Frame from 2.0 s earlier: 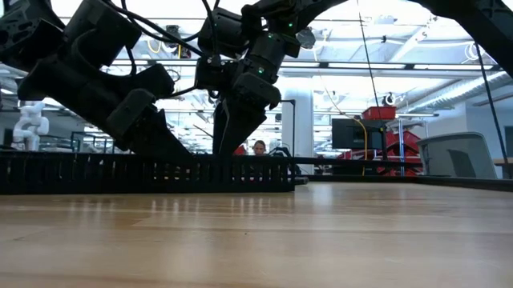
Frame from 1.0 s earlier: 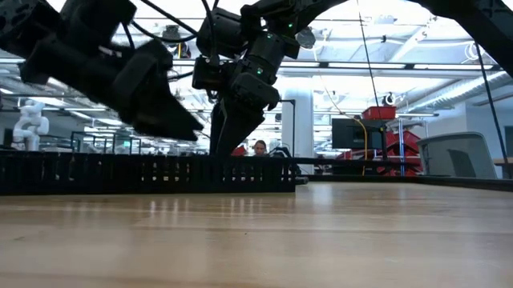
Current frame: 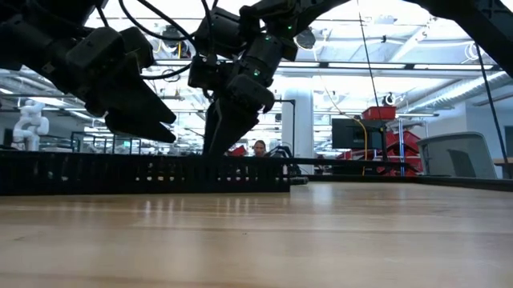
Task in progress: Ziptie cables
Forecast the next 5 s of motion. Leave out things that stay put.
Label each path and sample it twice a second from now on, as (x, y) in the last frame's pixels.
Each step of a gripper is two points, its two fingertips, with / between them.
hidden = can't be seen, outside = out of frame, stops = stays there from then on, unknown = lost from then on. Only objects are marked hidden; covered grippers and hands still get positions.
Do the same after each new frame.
robot's left gripper: (174, 140)/(173, 120) (159, 159)/(163, 145) (159, 160)/(162, 148) (159, 160)/(162, 148) (170, 159)/(177, 153) (183, 170)/(193, 159) (185, 145)/(192, 124) (177, 153)/(184, 131) (169, 172)/(179, 164) (170, 171)/(181, 164) (174, 168)/(183, 160)

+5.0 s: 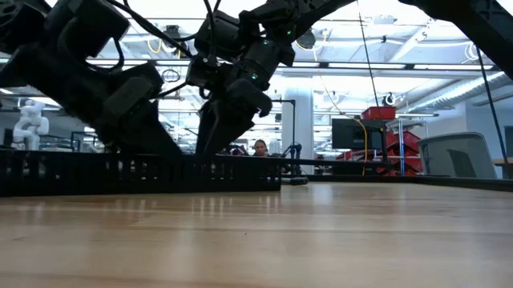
robot's left gripper: (174, 168)/(183, 160) (178, 164)/(187, 154) (181, 146)/(186, 137) (147, 155)/(150, 144) (142, 168)/(146, 163) (153, 182)/(160, 180) (154, 181)/(161, 179) (155, 180)/(161, 179) (160, 176)/(165, 175) (161, 176)/(165, 174) (158, 184)/(166, 176)
robot's right gripper: (204, 154)/(198, 155) (200, 153)/(195, 154) (202, 161)/(197, 161) (203, 163)/(198, 162) (192, 158)/(187, 158) (191, 156)/(186, 157) (186, 155)/(181, 155) (183, 153)/(178, 153) (178, 149)/(173, 150) (179, 149)/(174, 151) (182, 158)/(178, 158)

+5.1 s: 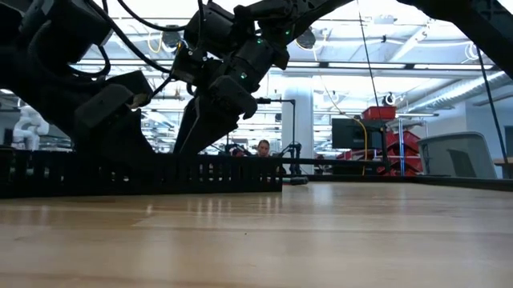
black slotted cable duct: (140, 173) (144, 173) (158, 172) (155, 172) stops
robot's left gripper: (157, 184)/(166, 177) (172, 135)/(175, 123) (169, 126)/(165, 106) (170, 133)/(170, 120) (154, 152)/(156, 151) (169, 175)/(174, 174) (170, 175)/(174, 174) (176, 168)/(182, 167) (177, 169)/(183, 167) (185, 147)/(189, 140) (171, 150)/(175, 150)
robot's right gripper: (182, 159)/(178, 159) (192, 167)/(189, 165) (223, 179)/(221, 176) (217, 176)/(215, 174) (209, 172)/(208, 171) stops

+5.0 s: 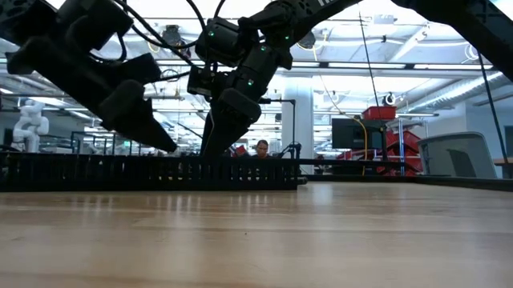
robot's left gripper: (171, 150)/(175, 150) (169, 158)/(171, 157) (172, 171)/(174, 173) (172, 170)/(175, 173) (172, 170)/(175, 172) (174, 171)/(175, 172) (174, 169)/(174, 169) (175, 168)/(175, 168) (177, 166)/(177, 165) (179, 165)/(181, 163) (177, 175)/(182, 169)
robot's right gripper: (209, 172)/(207, 171) (209, 172)/(207, 171) (209, 172)/(207, 171) (208, 172)/(207, 170) (201, 169)/(199, 167) (197, 168)/(195, 167) (199, 168)/(197, 167) (201, 170)/(201, 171) (208, 178)/(206, 174) stops

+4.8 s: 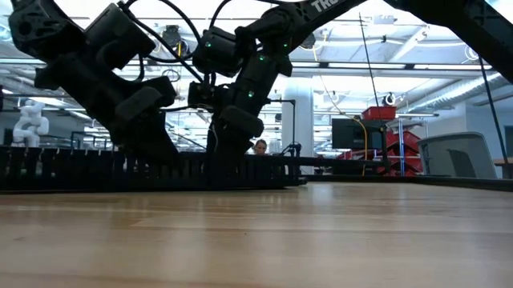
black slotted cable duct: (154, 170) (154, 162) (154, 170) (154, 172) (144, 173) (149, 173) (167, 173) (178, 174) stops
robot's left gripper: (177, 175)/(182, 169) (185, 167)/(191, 160) (185, 175)/(191, 170) (177, 188)/(186, 180) (169, 133)/(170, 113) (162, 137)/(165, 125) (156, 137)/(157, 128) (148, 140)/(148, 133) (156, 126)/(153, 131) (154, 128)/(158, 125) (150, 133)/(161, 121)
robot's right gripper: (209, 176)/(207, 172) (210, 176)/(208, 173) (210, 176)/(208, 172) (211, 176)/(208, 173) (219, 170)/(217, 167) (236, 175)/(237, 175) (231, 170)/(248, 180) (242, 144)/(253, 159) (262, 119)/(277, 119) (291, 173)/(306, 170) (280, 177)/(297, 175)

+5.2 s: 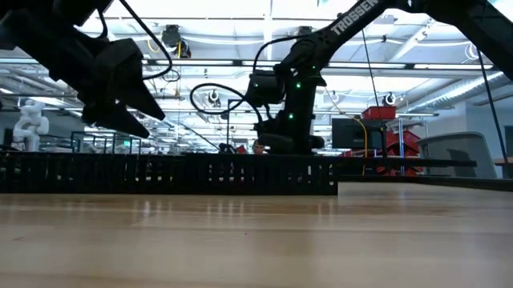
black slotted cable duct: (178, 174) (178, 174) (178, 174) (178, 174) (180, 174) (181, 174) (181, 174) (181, 174) (183, 174) (194, 174) (218, 174)
bundle of multicolored cables: hidden hidden (170, 130) (135, 110) (107, 118) (86, 126) (94, 136) (100, 146) (100, 157) (100, 160) (100, 162)
robot's left gripper: (149, 135)/(163, 118) (140, 135)/(154, 94) (157, 63)/(159, 17) (150, 70)/(151, 25) (146, 69)/(145, 22) (147, 70)/(148, 25) (148, 70)/(149, 26) (148, 71)/(150, 27) (148, 71)/(150, 27) (148, 74)/(151, 30) (149, 76)/(152, 34)
robot's right gripper: (282, 193)/(297, 188) (275, 179)/(276, 178) (212, 131)/(213, 131) (165, 107)/(166, 108) (150, 132)/(151, 133) (152, 133)/(153, 134) (155, 140)/(156, 140) (157, 141)/(161, 145) (162, 145)/(164, 147) (179, 168)/(180, 169) (201, 179)/(201, 179)

